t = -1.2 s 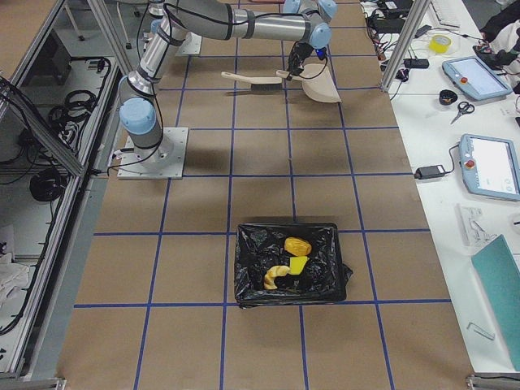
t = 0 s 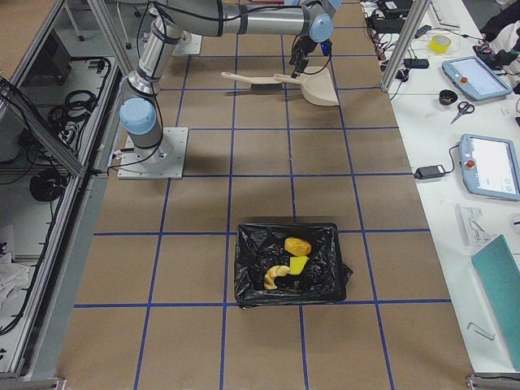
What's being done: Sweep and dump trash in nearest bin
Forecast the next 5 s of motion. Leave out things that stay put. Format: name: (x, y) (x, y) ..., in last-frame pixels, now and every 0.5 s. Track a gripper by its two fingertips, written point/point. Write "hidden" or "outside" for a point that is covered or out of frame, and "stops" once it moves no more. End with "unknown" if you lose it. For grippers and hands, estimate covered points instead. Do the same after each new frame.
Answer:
robot's right gripper: (290, 66)/(292, 78) (289, 51)/(289, 64) (279, 42)/(277, 57) (286, 36)/(285, 51) stops

